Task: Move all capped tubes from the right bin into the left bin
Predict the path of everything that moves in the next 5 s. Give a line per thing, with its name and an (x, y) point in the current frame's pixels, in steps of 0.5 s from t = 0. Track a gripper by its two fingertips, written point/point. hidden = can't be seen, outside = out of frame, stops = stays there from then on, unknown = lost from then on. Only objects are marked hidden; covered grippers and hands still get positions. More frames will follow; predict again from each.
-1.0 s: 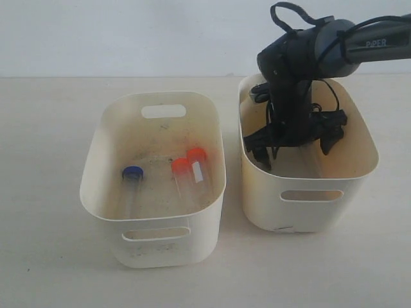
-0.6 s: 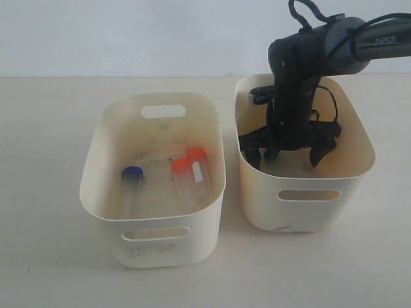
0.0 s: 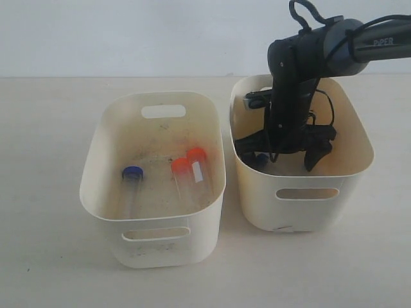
clear tube with blue cap: (267, 175) (278, 166) (288, 158) (296, 139) (274, 88) (190, 84) (171, 85) (173, 107) (170, 154) (163, 203) hidden
robot's right gripper: (240, 197)/(293, 186) (264, 196)/(282, 191) (269, 189)/(286, 183) (263, 144)/(281, 140) (250, 71)/(272, 71) (148, 65)/(172, 67) (132, 62)/(157, 62) (133, 94)/(157, 93) (136, 139)/(158, 136) (121, 149)/(173, 141) (151, 123)/(153, 123)

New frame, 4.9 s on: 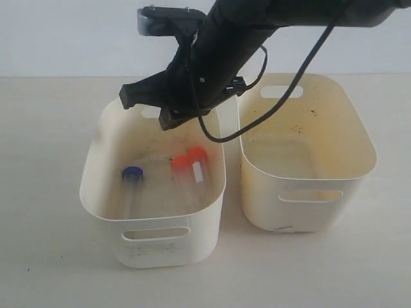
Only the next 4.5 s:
robot's right gripper: (148, 131)/(153, 130) (172, 101)/(173, 101) (177, 109)/(178, 109) (179, 104)/(181, 104) (267, 69)/(268, 69) (368, 174)/(369, 173) outside outside outside outside

